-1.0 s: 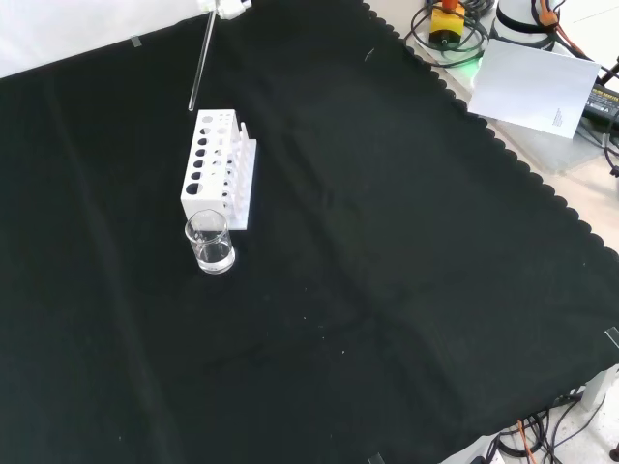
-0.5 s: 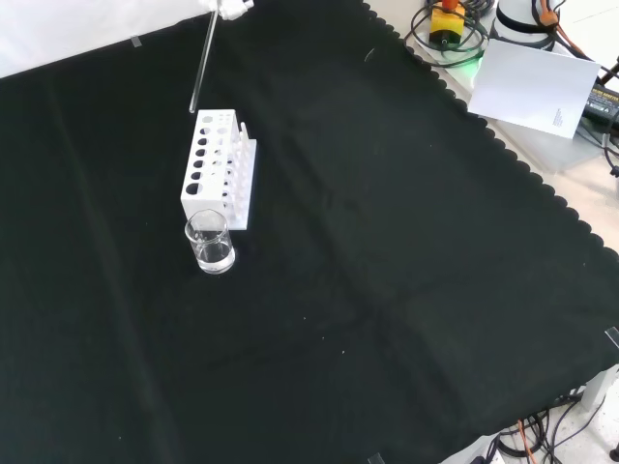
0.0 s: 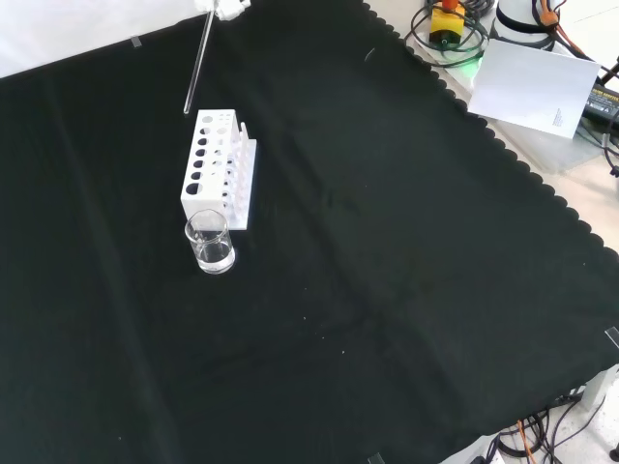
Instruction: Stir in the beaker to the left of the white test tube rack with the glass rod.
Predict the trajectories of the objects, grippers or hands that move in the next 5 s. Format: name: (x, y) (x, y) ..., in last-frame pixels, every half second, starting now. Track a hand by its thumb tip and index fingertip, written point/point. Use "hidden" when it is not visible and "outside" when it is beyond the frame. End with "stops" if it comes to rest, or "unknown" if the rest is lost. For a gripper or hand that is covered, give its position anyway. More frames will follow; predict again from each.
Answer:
glass rod: (204, 43) (214, 61) (217, 83) (225, 106) (235, 131) (227, 145) (212, 156) (209, 165) (206, 176) (207, 180) (217, 181)
five-fingered robot hand: (221, 12)/(208, 7) (233, 24)/(220, 20) (238, 46)/(224, 42) (247, 67)/(232, 65) (256, 91)/(242, 90) (249, 105)/(233, 105) (232, 115)/(217, 117) (227, 129)/(211, 131) (222, 143)/(207, 148) (221, 147)/(206, 152) (233, 147)/(218, 153)

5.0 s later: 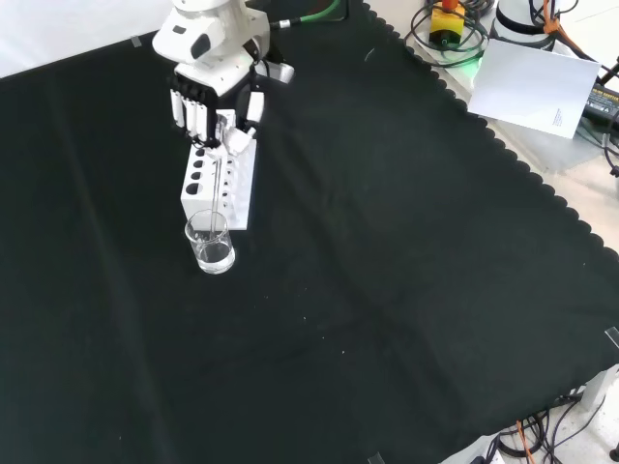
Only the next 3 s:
glass rod: (217, 181) (223, 195) (209, 199) (214, 192) (220, 186) (207, 189) (199, 191)
five-fingered robot hand: (233, 147)/(218, 153) (244, 166)/(228, 172) (224, 169)/(208, 175) (230, 162)/(214, 167) (235, 155)/(220, 160) (220, 161)/(204, 167) (211, 165)/(194, 171)

